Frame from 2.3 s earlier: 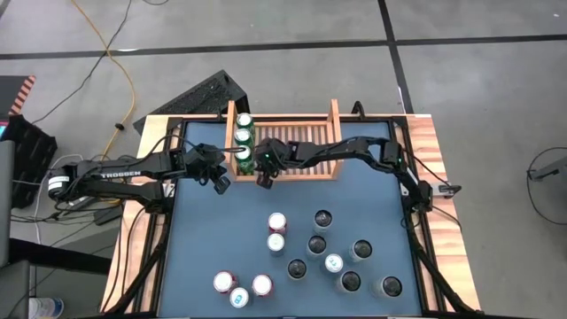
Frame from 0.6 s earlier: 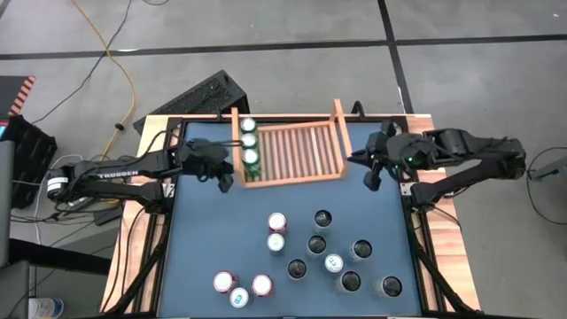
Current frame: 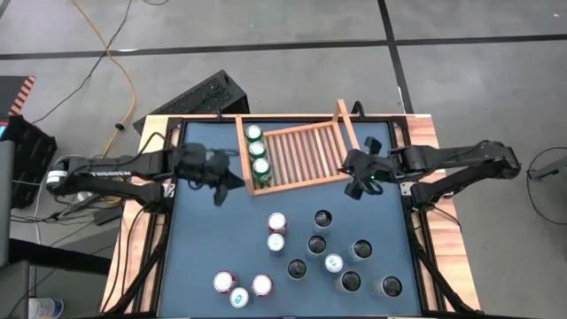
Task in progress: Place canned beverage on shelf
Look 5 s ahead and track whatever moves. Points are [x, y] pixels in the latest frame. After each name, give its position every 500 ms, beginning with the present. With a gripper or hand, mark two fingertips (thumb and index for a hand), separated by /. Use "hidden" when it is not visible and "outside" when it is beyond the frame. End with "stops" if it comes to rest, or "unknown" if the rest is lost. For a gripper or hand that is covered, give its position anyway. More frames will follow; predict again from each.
green soda can: [262, 172] [262, 170] [262, 168] [261, 163] [261, 158] stops
green soda can: [258, 154] [258, 152] [258, 149] [259, 144] stops
green soda can: [255, 137] [256, 135] [256, 133] [258, 128] stops
robot's left gripper: [245, 182]/[246, 183] [255, 191]/[255, 191] [254, 181]/[254, 181] [252, 171]/[252, 171] [251, 167]/[251, 167] [251, 166]/[251, 166] [258, 184]/[258, 187] [272, 195]/[269, 212] [283, 211]/[278, 227] [285, 215]/[279, 231] [282, 208]/[276, 226]
robot's right gripper: [342, 166]/[342, 166] [338, 166]/[338, 166] [338, 166]/[338, 166] [353, 162]/[353, 162] [361, 160]/[361, 160] [358, 161]/[358, 161] [357, 160]/[357, 160] [357, 161]/[357, 161] [356, 166]/[356, 166] stops

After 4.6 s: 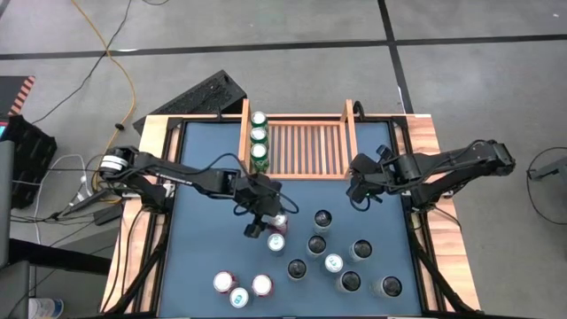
dark red soda can: [277, 224] [277, 224] [277, 224] [277, 224] [279, 224] [280, 222] [281, 216] [279, 205] [276, 200] [273, 200] [269, 200]
robot's left gripper: [285, 212]/[279, 228] [282, 209]/[276, 227] [284, 212]/[277, 231] [286, 216]/[279, 235] [287, 216]/[280, 232] [290, 214]/[284, 231] [288, 207]/[283, 224] [284, 193]/[278, 212] [279, 190]/[271, 209] stops
robot's right gripper: [355, 168]/[355, 168] [355, 168]/[355, 168] [355, 168]/[355, 168] [355, 168]/[355, 168] [355, 168]/[355, 168] [349, 169]/[349, 169] [334, 179]/[338, 170] [310, 188]/[313, 171] [292, 205]/[291, 188] [296, 199]/[293, 181] [295, 208]/[290, 189]

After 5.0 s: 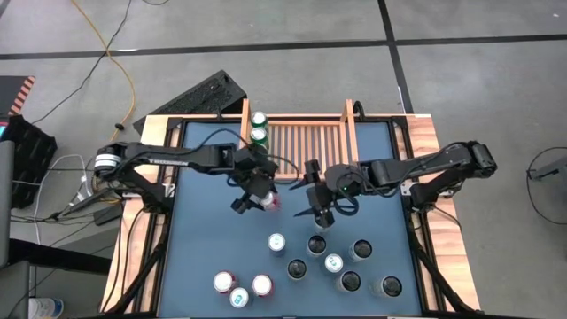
dark red soda can: [269, 200] [268, 200] [267, 199] [267, 199] [267, 199] [267, 199] [268, 199] [273, 193] [281, 163] [281, 130] [280, 128]
robot's left gripper: [276, 193]/[266, 208] [276, 194]/[266, 209] [279, 187]/[269, 205] [253, 177]/[246, 197] [236, 168]/[231, 190] [232, 174]/[226, 197] [233, 173]/[227, 196] [232, 172]/[227, 195] stops
robot's right gripper: [295, 208]/[290, 189] [297, 209]/[292, 190] [298, 206]/[294, 188] [281, 193]/[278, 175] [270, 202]/[264, 186] [267, 201]/[260, 187] [268, 198]/[263, 187] [276, 195]/[272, 187] [283, 155]/[281, 145] [283, 121]/[284, 112] [280, 127]/[281, 119]

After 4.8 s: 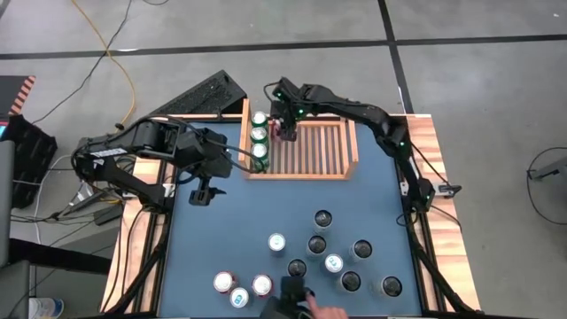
human hand: [302, 315]/[308, 294] [299, 313]/[305, 290] [297, 310]/[301, 285] [298, 312]/[302, 286] outside outside outside outside outside outside outside
robot's left gripper: [231, 168]/[226, 192] [231, 168]/[226, 192] [231, 168]/[227, 192] [231, 169]/[227, 192] [228, 174]/[224, 198] [231, 197]/[225, 221] [238, 214]/[228, 238] [226, 228]/[214, 253] [221, 236]/[209, 262] [222, 234]/[211, 260] [222, 232]/[212, 258]
robot's right gripper: [281, 126]/[282, 117] [279, 125]/[281, 116] [278, 126]/[280, 114] [279, 127]/[280, 114] [290, 128]/[290, 112] [301, 212]/[293, 194] [291, 255]/[283, 237] [265, 275]/[257, 257] [262, 299]/[253, 278] [264, 297]/[252, 272] [261, 294]/[251, 270]

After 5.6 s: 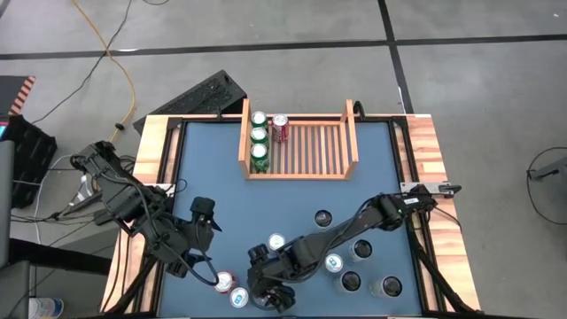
robot's left gripper: [222, 232]/[212, 258] [222, 232]/[212, 258] [221, 232]/[212, 258] [221, 232]/[212, 258] [221, 232]/[212, 258] [221, 232]/[212, 258] [220, 231]/[212, 257] [220, 230]/[211, 256] [219, 228]/[211, 253] [222, 219]/[215, 244] [222, 219]/[215, 245]
robot's right gripper: [264, 299]/[253, 275] [265, 297]/[254, 275] [267, 293]/[257, 274] [265, 294]/[256, 276] [267, 299]/[256, 278] [265, 297]/[257, 281] [262, 290]/[257, 278] [260, 270]/[255, 257] [273, 206]/[269, 194] [289, 175]/[282, 165] [289, 164]/[281, 156]

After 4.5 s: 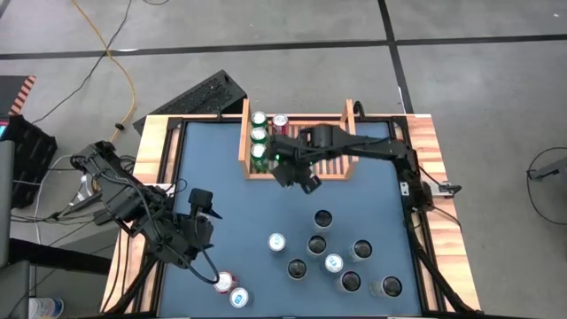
robot's left gripper: [222, 219]/[215, 244] [222, 219]/[215, 245] [224, 213]/[218, 239] [224, 209]/[218, 235] [221, 205]/[216, 230] stops
robot's right gripper: [289, 175]/[282, 165] [289, 164]/[281, 156] [285, 151]/[278, 144] [281, 157]/[274, 149] [280, 157]/[273, 149] [279, 159]/[272, 151] [276, 158]/[269, 147] [278, 159]/[271, 148] [275, 152]/[270, 139] [274, 150]/[280, 138] [275, 148]/[283, 136]

